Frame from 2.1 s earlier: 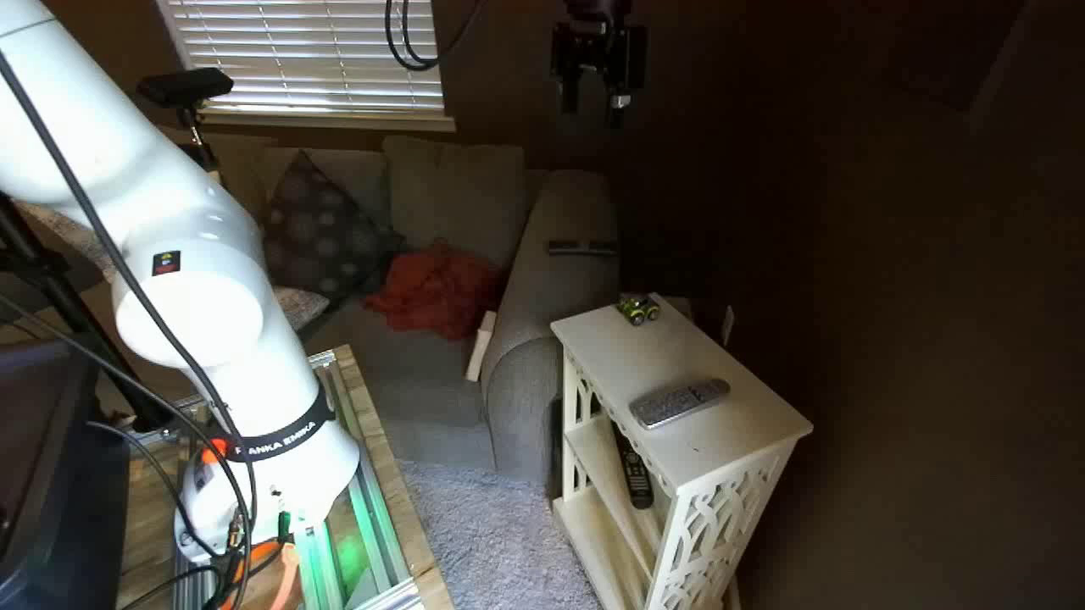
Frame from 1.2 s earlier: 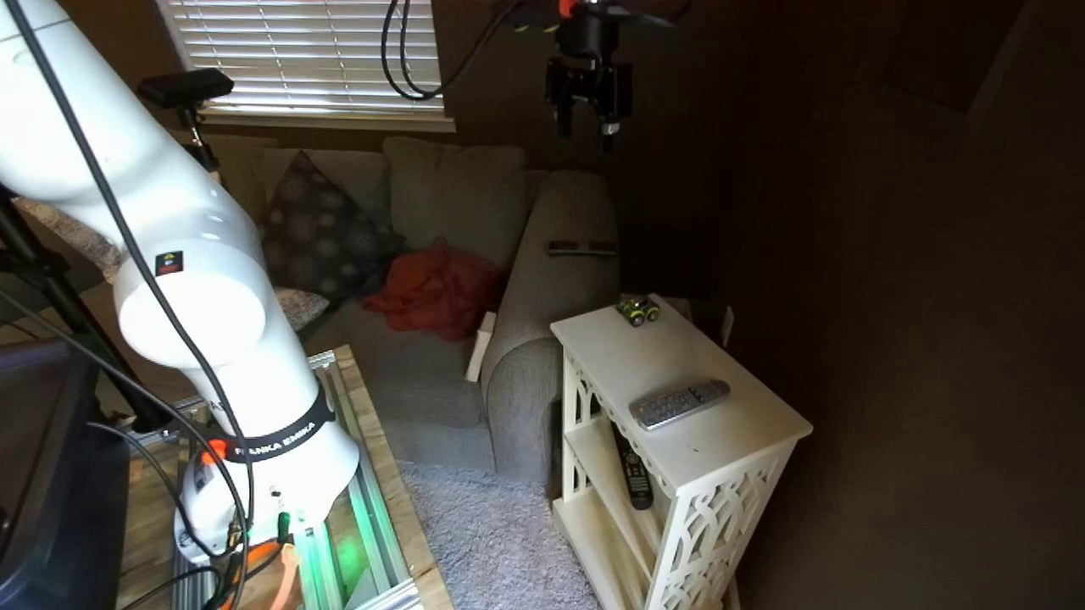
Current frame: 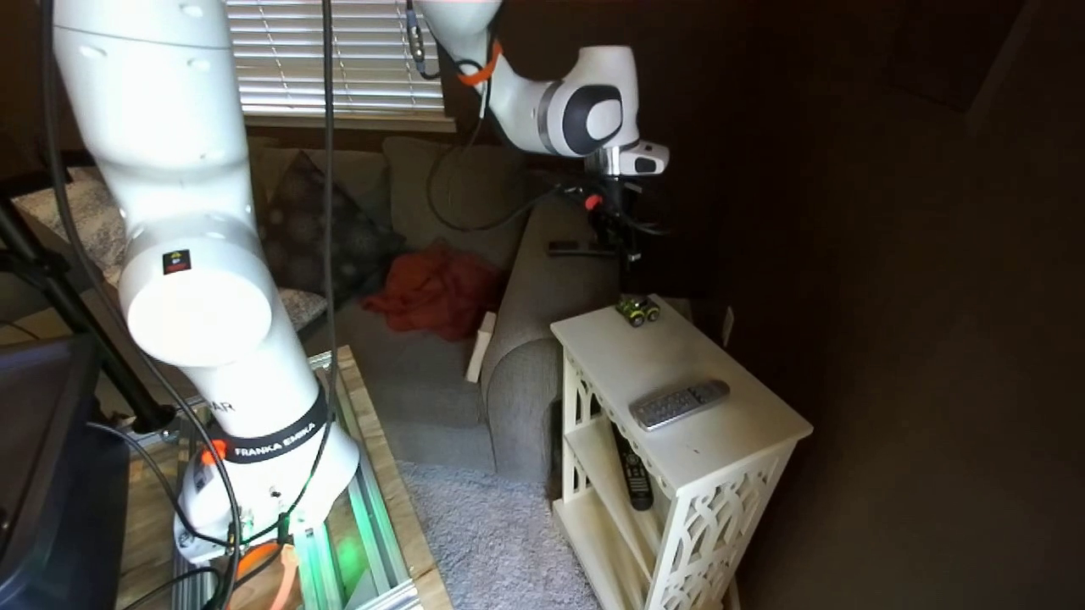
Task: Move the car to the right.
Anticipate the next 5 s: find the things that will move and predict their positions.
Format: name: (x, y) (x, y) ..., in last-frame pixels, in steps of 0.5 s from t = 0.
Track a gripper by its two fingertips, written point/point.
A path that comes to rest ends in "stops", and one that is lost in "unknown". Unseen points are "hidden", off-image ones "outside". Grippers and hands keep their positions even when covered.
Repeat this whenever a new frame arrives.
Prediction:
green and black toy car: (637, 310) (637, 310) (637, 310) (637, 310) (637, 310) (637, 310) (640, 306) (650, 300) (661, 310) (677, 324) (704, 348)
gripper: (634, 269)/(608, 252) (635, 270)/(610, 253) (629, 286)/(605, 267) (643, 298)/(620, 278) (651, 309)/(628, 290) (654, 317)/(632, 299) (651, 321)/(635, 308) (666, 302)/(648, 289) (694, 309)/(674, 295) (704, 323)/(685, 307) (737, 350)/(719, 331)

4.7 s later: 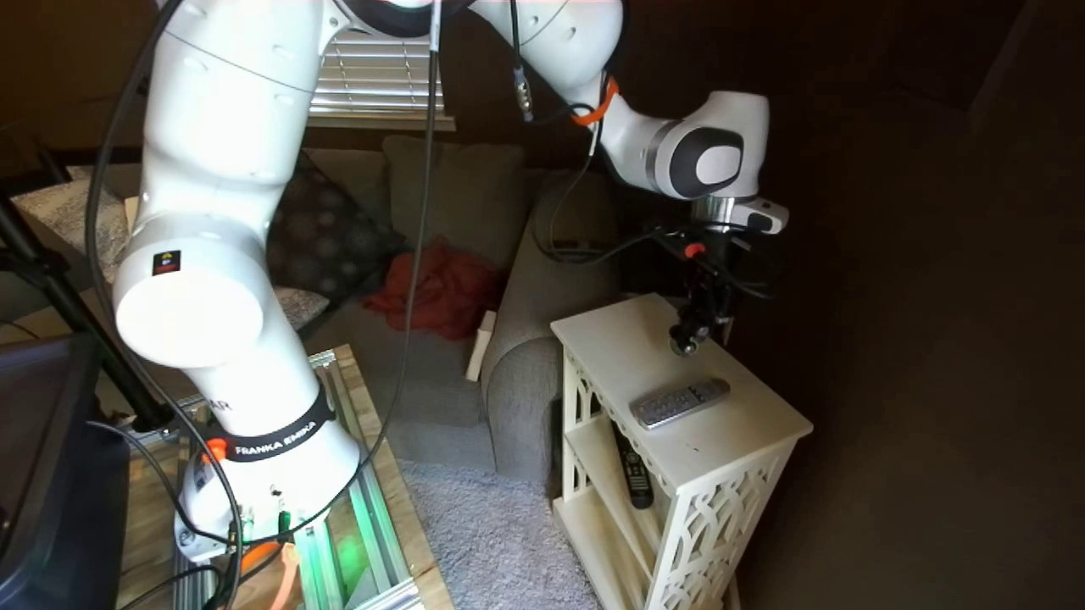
green and black toy car: (688, 334) (717, 361) (753, 379) (777, 392) (786, 378) (793, 376) (804, 372) (803, 370) (800, 371) (798, 373) (795, 378)
gripper: (719, 335)/(700, 318) (753, 363)/(734, 342) (791, 380)/(771, 357) (817, 396)/(795, 372) (829, 373)/(803, 351) (832, 365)/(804, 345) (835, 370)/(806, 351) (832, 365)/(803, 347) (824, 359)/(795, 342) (824, 355)/(794, 338) (812, 354)/(784, 336)

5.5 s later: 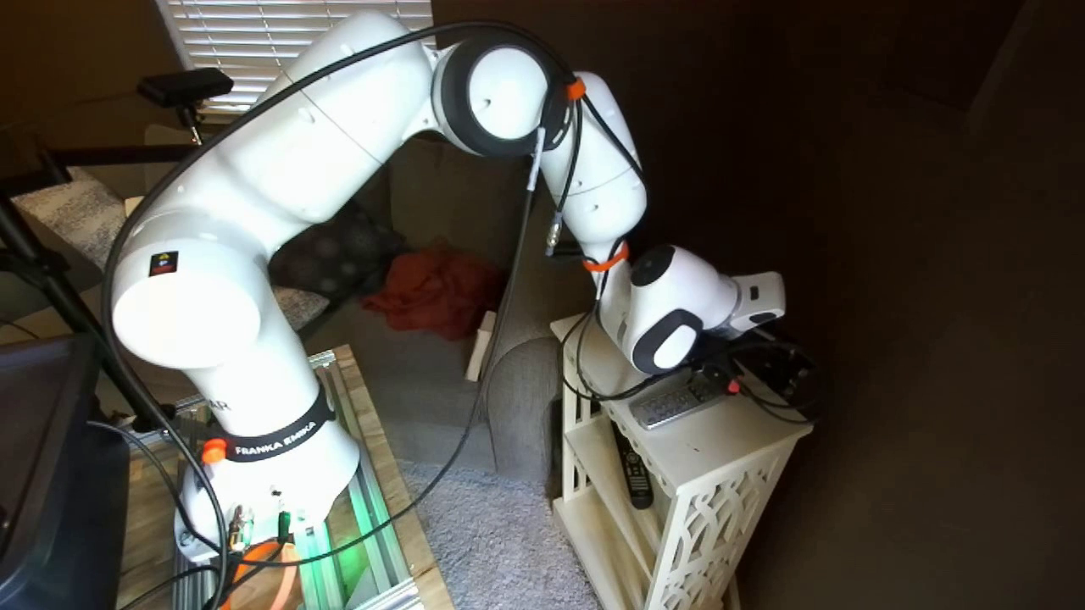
green and black toy car: (792, 383) (786, 389) (780, 396) (771, 401) (760, 406) (748, 410) (744, 413) (740, 416) (734, 406) stops
gray remote control: (680, 403) (680, 403) (680, 403) (679, 403) (678, 403) (676, 403) (677, 403) (680, 404) (707, 420) stops
gripper: (813, 363)/(785, 346) (814, 394)/(785, 376) (800, 405)/(772, 387) (791, 413)/(762, 396) (779, 421)/(748, 404) (776, 426)/(743, 408) (771, 431)/(740, 410) (760, 439)/(724, 410) (751, 425)/(714, 393) (749, 400)/(713, 368) (694, 336)/(664, 306)

